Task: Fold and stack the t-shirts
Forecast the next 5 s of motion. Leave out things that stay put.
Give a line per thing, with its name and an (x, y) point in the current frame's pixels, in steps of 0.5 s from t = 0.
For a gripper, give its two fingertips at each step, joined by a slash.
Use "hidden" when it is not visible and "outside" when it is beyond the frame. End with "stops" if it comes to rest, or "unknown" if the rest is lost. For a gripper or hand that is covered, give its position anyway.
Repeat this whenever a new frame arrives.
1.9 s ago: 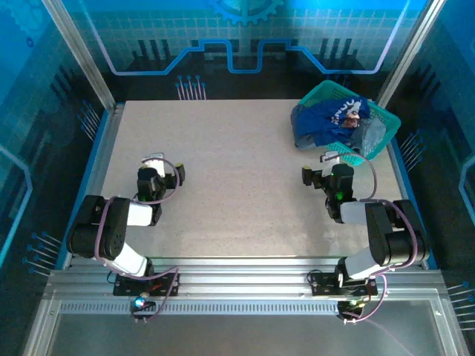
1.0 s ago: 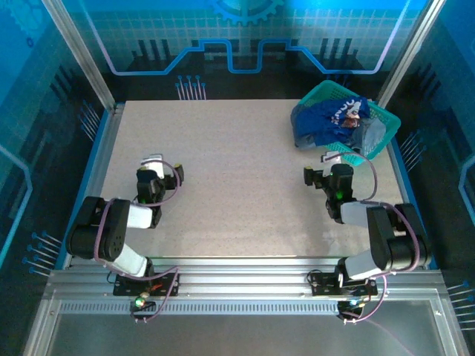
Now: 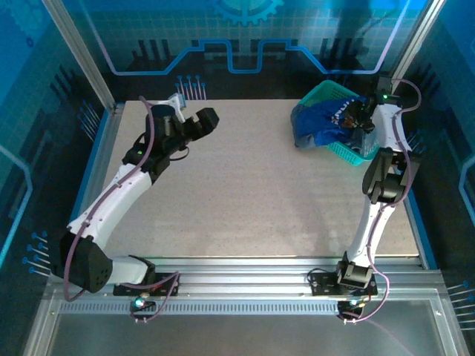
blue printed t-shirt: (332, 120) (332, 119) (332, 102) (254, 147) (207, 174) (207, 174) (207, 174) (207, 165) (206, 154) (207, 149) (213, 174)
robot's left gripper: (196, 124)/(214, 114) (196, 129)/(213, 121) (190, 131)/(206, 122) (174, 131)/(194, 122) (178, 154)/(198, 146) (201, 165)/(223, 161) (208, 162)/(212, 162) (190, 120)/(191, 119) (152, 59)/(152, 59) (151, 193)/(155, 181) (148, 187)/(158, 173)
robot's right gripper: (346, 116)/(360, 126) (350, 113)/(351, 113) (351, 54)/(352, 54) (220, 105)/(227, 103) (237, 144)/(251, 145) (245, 161)/(259, 166) (241, 163)/(249, 167) (252, 126)/(253, 126) (288, 45)/(289, 45) (270, 172)/(274, 173) (271, 170)/(282, 174)

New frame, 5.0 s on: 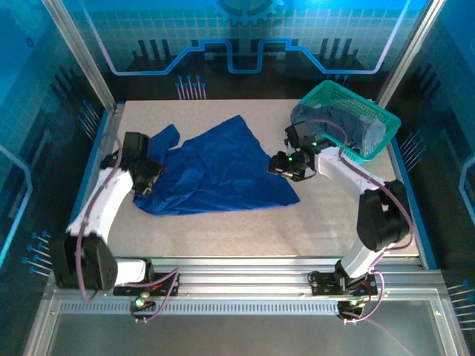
blue printed t-shirt: (213, 174) (213, 174) (221, 168) (233, 154) (225, 156) (225, 156) (224, 156) (221, 163) (220, 167) stops
robot's left gripper: (148, 187)/(158, 173) (149, 187)/(161, 178) (166, 180)/(166, 180) (161, 151)/(167, 146) (198, 147)/(211, 140) (202, 153)/(207, 152) (193, 148)/(194, 148) (173, 196)/(174, 195) (150, 205)/(168, 196) (147, 204)/(155, 194) (143, 216)/(150, 206)
robot's right gripper: (271, 171)/(282, 175) (252, 163)/(263, 165) (269, 165)/(270, 166) (280, 157)/(286, 158) (279, 156)/(290, 159) (283, 159)/(295, 163) (285, 161)/(297, 165) (289, 177)/(299, 181) (295, 194)/(306, 200) (268, 189)/(277, 192) (270, 178)/(278, 181)

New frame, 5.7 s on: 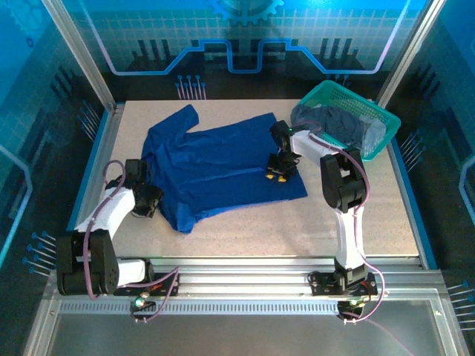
blue printed t-shirt: (218, 165) (218, 165) (218, 165) (229, 158) (236, 154) (239, 154) (239, 154) (238, 154) stops
robot's left gripper: (154, 210)/(159, 200) (155, 218)/(161, 209) (156, 213)/(162, 202) (155, 208)/(161, 197) (177, 204)/(185, 192) (188, 203)/(189, 203) (155, 175)/(156, 175) (164, 184)/(175, 175) (198, 195)/(209, 192) (204, 189)/(204, 189) (204, 198)/(205, 198)
robot's right gripper: (271, 177)/(279, 180) (271, 177)/(279, 180) (218, 174)/(227, 174) (230, 169)/(237, 171) (251, 160)/(257, 162) (251, 160)/(257, 162) (250, 167)/(256, 168) (247, 166)/(258, 168) (250, 161)/(262, 164) (256, 167)/(267, 170) (257, 167)/(268, 169)

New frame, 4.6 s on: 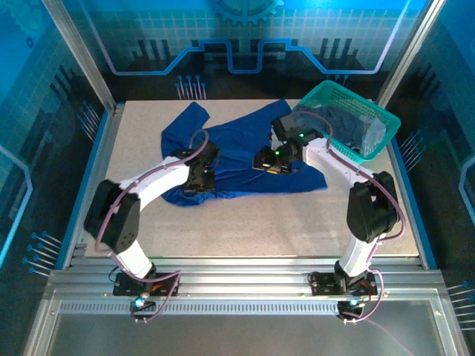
blue printed t-shirt: (238, 154) (237, 158) (236, 162) (234, 158) (232, 156) (232, 155) (232, 155) (232, 155) (230, 155) stops
robot's left gripper: (202, 188)/(202, 188) (206, 204)/(206, 204) (193, 208)/(201, 204) (185, 209)/(185, 209) (165, 179)/(176, 174) (185, 216)/(200, 213) (192, 212)/(205, 209) (196, 211)/(197, 211) (150, 202)/(151, 202) (149, 205)/(149, 205) (147, 196)/(147, 196)
robot's right gripper: (256, 167)/(267, 170) (257, 167)/(268, 170) (260, 175)/(271, 178) (260, 178)/(271, 180) (264, 179)/(275, 181) (274, 180)/(286, 182) (276, 180)/(287, 183) (280, 181)/(292, 184) (309, 188)/(321, 195) (304, 196)/(316, 204) (297, 180)/(298, 180)

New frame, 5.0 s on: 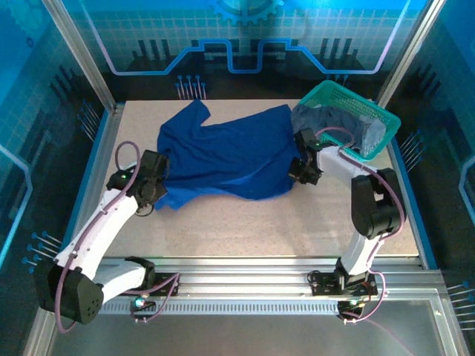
blue printed t-shirt: (226, 154) (214, 154) (201, 154) (190, 141) (183, 73) (183, 107) (201, 151) (218, 158) stops
robot's left gripper: (147, 195)/(147, 195) (125, 141)/(126, 141) (57, 84)/(57, 84) (108, 32)/(108, 32) outside (138, 149)/(138, 149) (178, 224)/(178, 224) (191, 229)/(191, 229) (179, 227)/(179, 226) (159, 228)/(159, 228) (153, 223)/(153, 222)
robot's right gripper: (297, 179)/(298, 180) (295, 132)/(295, 132) (321, 98)/(322, 98) (271, 68)/(271, 68) (294, 16)/(294, 16) (272, 124)/(273, 124) (288, 174)/(289, 174) (311, 196)/(312, 196) (313, 194)/(313, 194) (316, 189)/(317, 189) (313, 192)/(313, 192)

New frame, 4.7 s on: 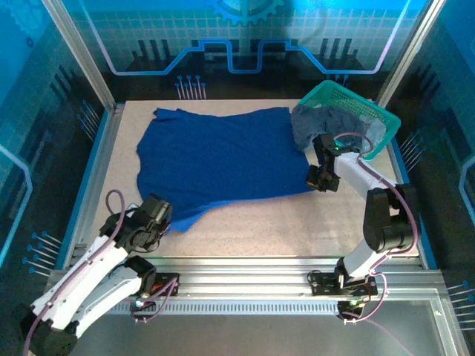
blue printed t-shirt: (219, 159) (219, 162) (219, 162) (219, 162) (219, 163) (219, 166) (219, 166) (215, 170) (209, 177) stops
robot's left gripper: (158, 230)/(158, 230) (153, 224)/(162, 218) (179, 231)/(192, 227) (185, 230)/(196, 228) (194, 229)/(195, 229) (212, 227)/(212, 227) (192, 173)/(197, 168) (164, 157)/(165, 155) (147, 182)/(148, 179) (141, 135)/(145, 125) (142, 143)/(146, 135)
robot's right gripper: (316, 188)/(317, 188) (310, 192)/(316, 194) (299, 180)/(311, 183) (289, 177)/(299, 180) (289, 178)/(297, 180) (289, 177)/(297, 179) (286, 175)/(295, 178) (274, 166)/(283, 168) (265, 163)/(274, 165) (254, 161)/(263, 163) (252, 157)/(261, 159)

